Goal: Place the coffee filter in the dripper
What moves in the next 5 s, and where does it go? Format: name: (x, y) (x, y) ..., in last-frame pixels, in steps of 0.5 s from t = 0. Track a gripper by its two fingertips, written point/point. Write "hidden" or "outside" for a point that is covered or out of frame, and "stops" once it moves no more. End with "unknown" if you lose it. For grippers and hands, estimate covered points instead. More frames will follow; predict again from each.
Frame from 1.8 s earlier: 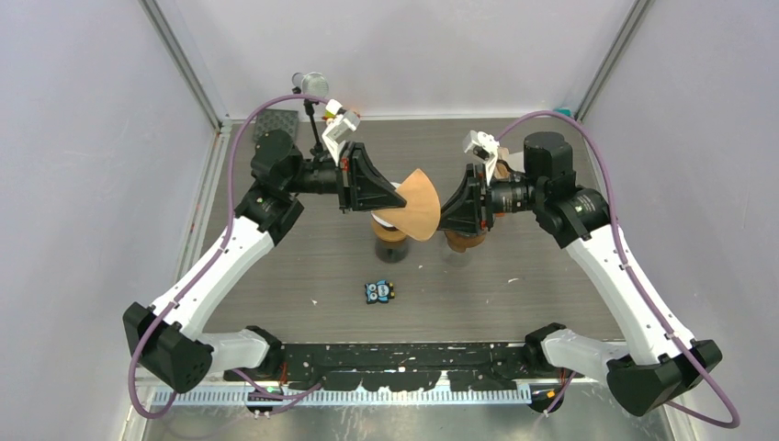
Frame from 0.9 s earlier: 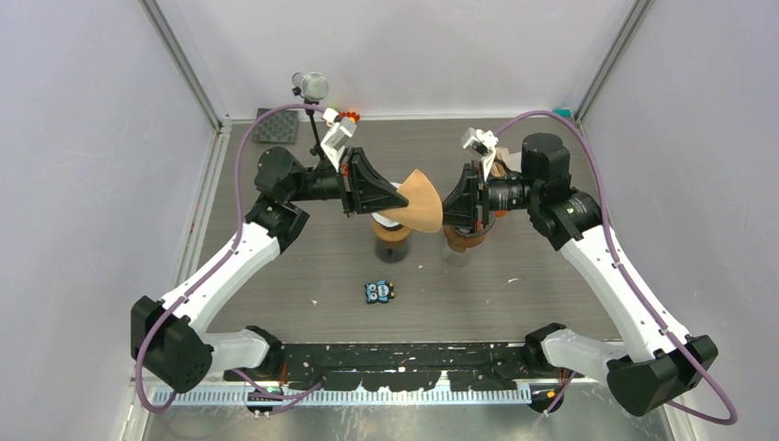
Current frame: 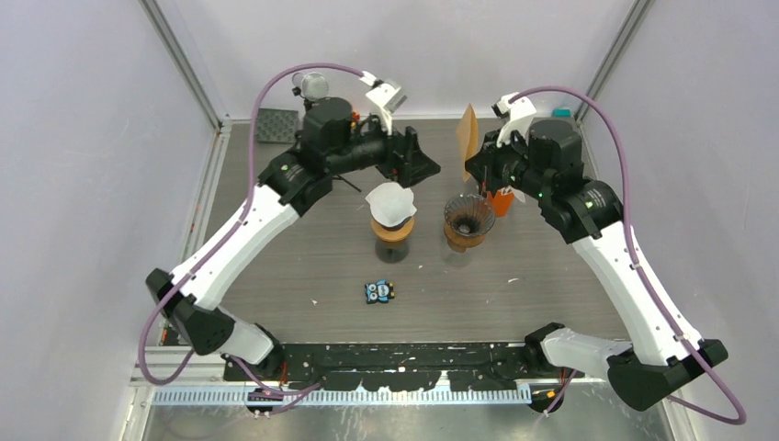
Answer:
brown paper coffee filter: (467, 138) (469, 138) (465, 148) (463, 153) (461, 151) (460, 153) (459, 155) (459, 155) (458, 158) stops
robot's left gripper: (417, 148)/(439, 166) (433, 151)/(459, 166) (439, 142)/(467, 155) (438, 142)/(464, 154) (437, 141)/(459, 151) (438, 147)/(457, 156) (451, 158)/(455, 159) (455, 160)/(456, 161) (453, 164)/(454, 164) stops

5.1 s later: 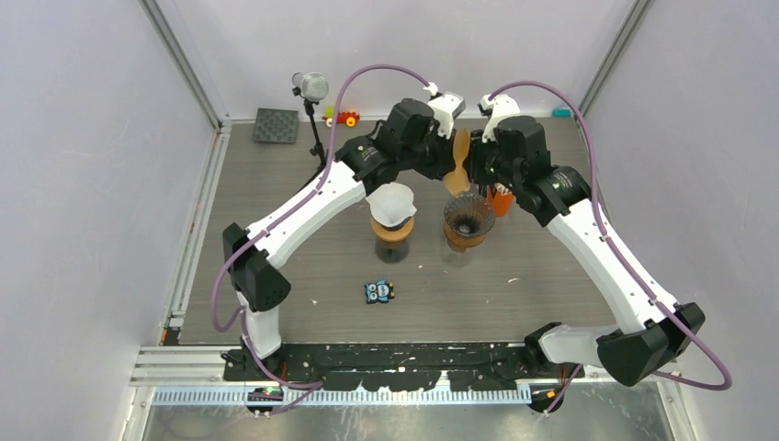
brown paper coffee filter: (459, 163) (458, 163) (456, 163) (458, 163) (459, 163) (458, 164) (457, 168) (456, 172) (451, 181) (447, 189) (446, 197)
robot's left gripper: (454, 166)/(455, 166) (449, 161)/(450, 162) (445, 163)/(447, 164) (442, 159)/(446, 162) (437, 155)/(448, 162) (437, 153)/(443, 158) (445, 159)/(445, 160) (445, 167)/(446, 168) (444, 174)/(445, 175) (441, 182)/(441, 183) (442, 191)/(443, 192)
robot's right gripper: (465, 164)/(471, 163) (467, 164)/(468, 164) (469, 165)/(470, 164) (470, 164)/(471, 164) (471, 166)/(471, 166) (472, 168)/(473, 168) (469, 171)/(474, 169) (473, 168)/(492, 159) (465, 169)/(484, 158) (465, 167)/(484, 155) (461, 174)/(478, 161)

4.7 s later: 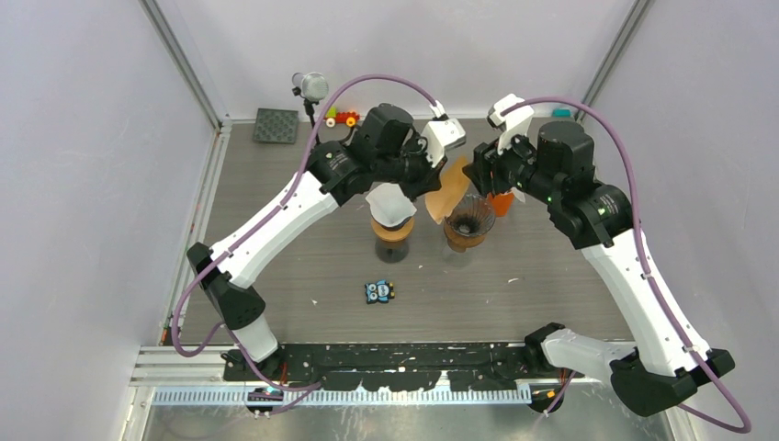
brown paper coffee filter: (447, 191) (446, 199) (446, 206) (446, 210) (448, 210) (449, 211) (451, 210) (457, 208) (464, 210) (475, 210) (474, 210)
robot's left gripper: (441, 186)/(441, 187) (443, 192)/(444, 193) (443, 198)/(443, 199) (442, 199)/(442, 200) (441, 200)/(441, 201) (441, 201)/(441, 202) (441, 201)/(441, 202) (447, 199)/(447, 200) (440, 180)/(454, 204) (440, 184)/(460, 205) (443, 194)/(464, 211)
robot's right gripper: (464, 168)/(482, 156) (459, 178)/(475, 165) (459, 181)/(472, 166) (458, 188)/(469, 175) (461, 188)/(472, 175) (465, 186)/(475, 174) (466, 185)/(470, 180) (468, 184)/(468, 184) (480, 183)/(480, 183) (496, 193)/(496, 193) (495, 198)/(495, 198)

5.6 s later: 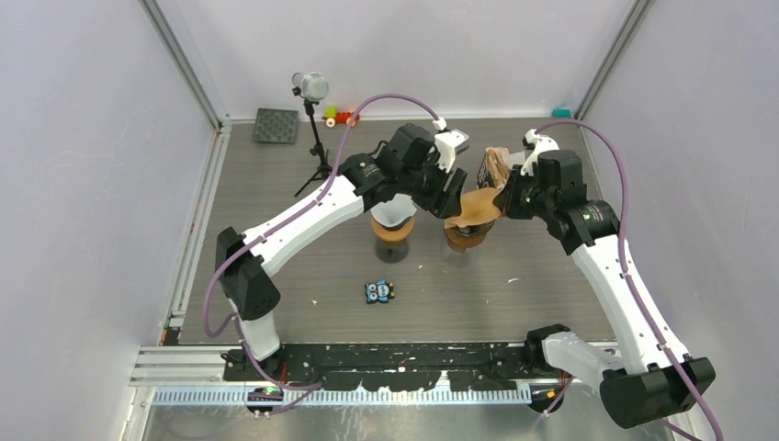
robot's left gripper: (444, 199)/(461, 212) (454, 208)/(456, 210) (458, 206)/(458, 206) (457, 205)/(458, 206) (455, 210)/(455, 210) (455, 212)/(456, 212) (456, 211)/(457, 212) (457, 210)/(457, 211) (456, 208)/(457, 211) (446, 198)/(457, 216) (442, 200)/(458, 218)
robot's right gripper: (497, 201)/(497, 201) (497, 201)/(497, 201) (494, 203)/(502, 203) (494, 207)/(509, 205) (492, 206)/(507, 203) (493, 205)/(510, 201) (490, 204)/(507, 199) (488, 208)/(503, 201) (486, 209)/(500, 203) stops

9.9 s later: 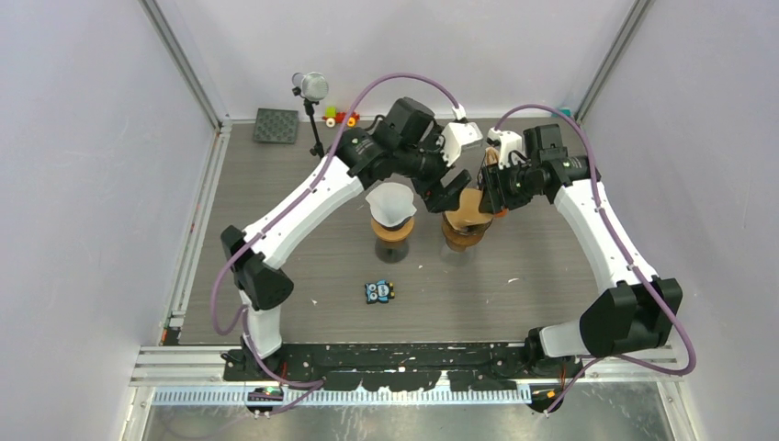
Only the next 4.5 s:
robot's left gripper: (445, 177)/(459, 208) (464, 205)/(456, 243) (462, 213)/(452, 247) (460, 224)/(451, 252) (462, 232)/(454, 255) (462, 232)/(455, 255) (462, 232)/(452, 258) (462, 231)/(451, 260) (461, 226)/(451, 259) (462, 217)/(453, 255)

